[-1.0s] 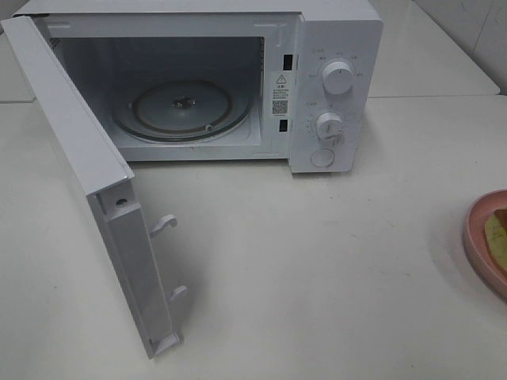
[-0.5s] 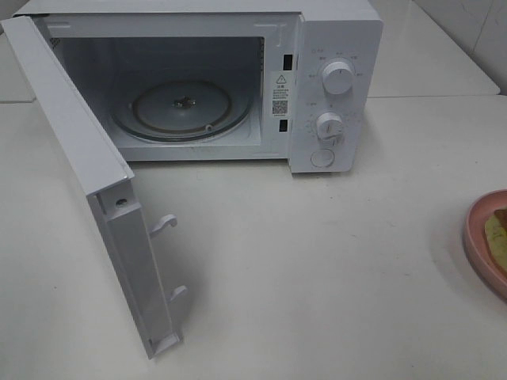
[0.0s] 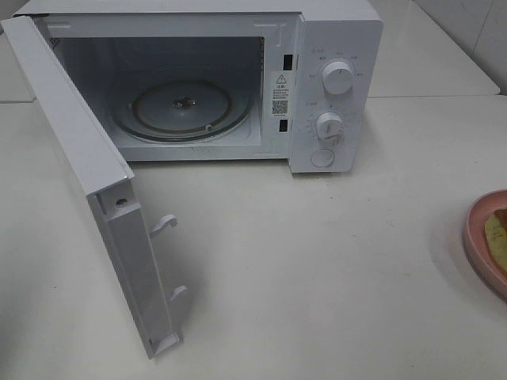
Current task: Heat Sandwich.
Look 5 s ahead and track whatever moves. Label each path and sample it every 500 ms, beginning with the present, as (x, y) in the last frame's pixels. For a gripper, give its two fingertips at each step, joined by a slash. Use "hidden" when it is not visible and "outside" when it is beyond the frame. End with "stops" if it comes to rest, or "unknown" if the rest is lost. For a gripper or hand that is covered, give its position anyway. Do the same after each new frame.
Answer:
white microwave door: (93, 184) (93, 184) (93, 184) (93, 184) (117, 156) (140, 128) (158, 105) (158, 100) (158, 98) stops
black robot gripper: outside outside outside (13, 165)/(2, 124) (89, 146)/(74, 109) (165, 127)/(146, 94) (234, 109)/(212, 80) (274, 98)/(250, 72) (300, 101)/(274, 75) (308, 97)/(280, 73) (309, 96)/(281, 75)

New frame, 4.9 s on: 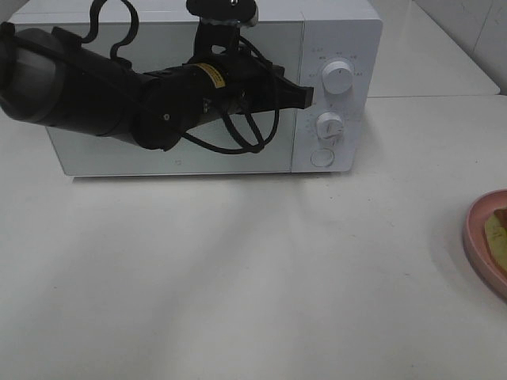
black robot gripper: (311, 97)/(284, 74) (301, 96)/(273, 78) (308, 109)/(273, 97) (290, 150)/(252, 154) (257, 234)/(183, 204) (180, 253)/(103, 222) (70, 174)/(17, 160) (4, 141)/(0, 127) outside outside outside

